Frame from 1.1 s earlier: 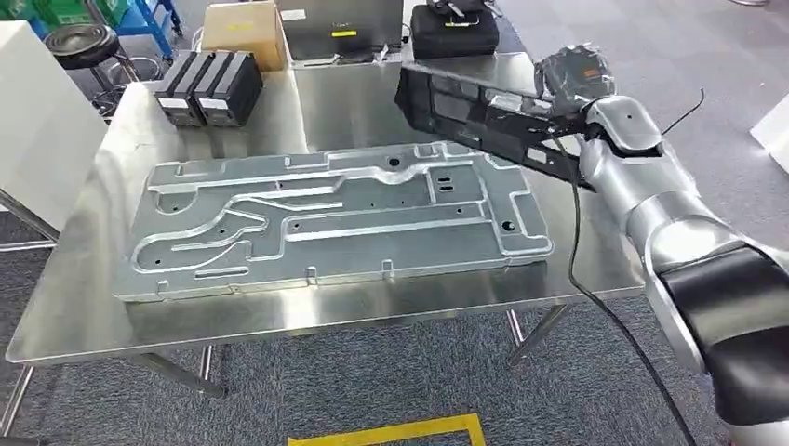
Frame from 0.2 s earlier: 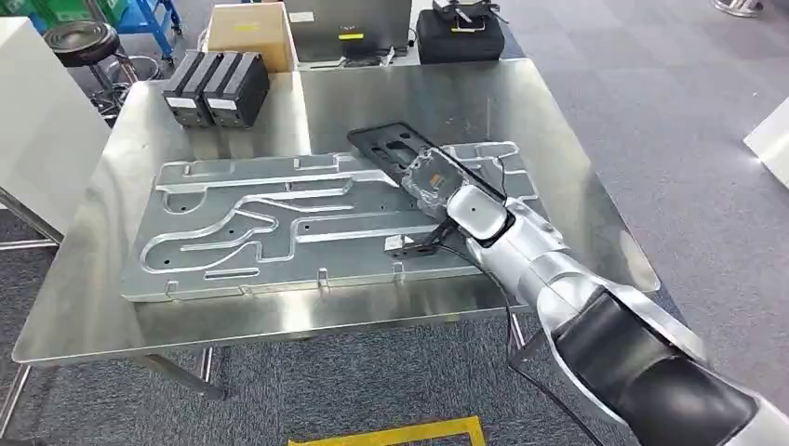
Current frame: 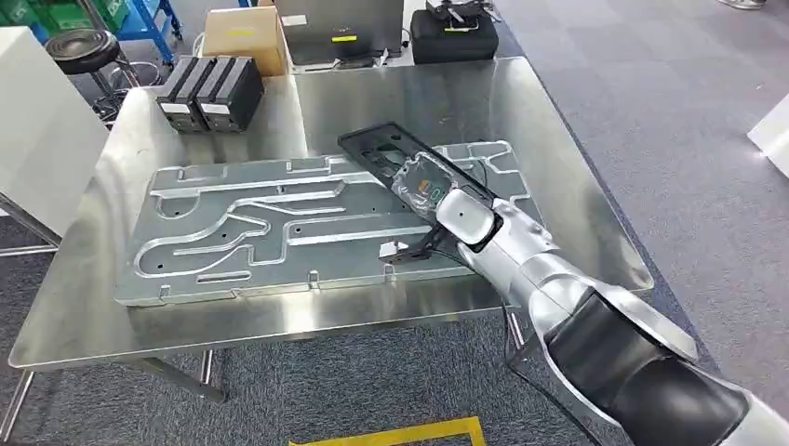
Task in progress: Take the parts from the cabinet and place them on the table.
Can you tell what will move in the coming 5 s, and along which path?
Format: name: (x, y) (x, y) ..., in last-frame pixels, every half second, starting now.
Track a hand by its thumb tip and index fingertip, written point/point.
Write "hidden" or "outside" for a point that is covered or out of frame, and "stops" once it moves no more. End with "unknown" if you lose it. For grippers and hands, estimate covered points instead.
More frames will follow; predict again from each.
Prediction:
black plastic license plate holder: (440, 186) (455, 186) (449, 190) (455, 188) (462, 187) (467, 181) (465, 155) (464, 130) (447, 101) (443, 80) (445, 59)
right robot hand: (406, 207)/(420, 174) (383, 180)/(399, 147) (422, 74)/(439, 27) (460, 167)/(482, 105) (498, 260)/(524, 183) (530, 335)/(562, 250) (537, 341)/(579, 273) (544, 347)/(596, 296) outside outside outside

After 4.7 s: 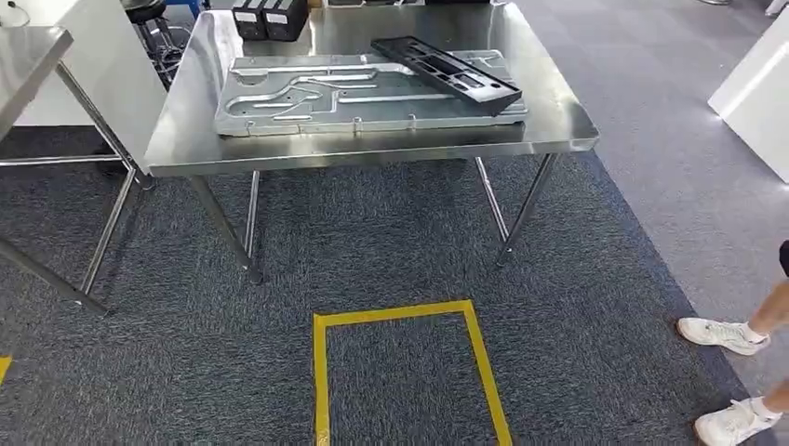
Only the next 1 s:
black plastic license plate holder: (446, 73) (444, 51) (475, 46)

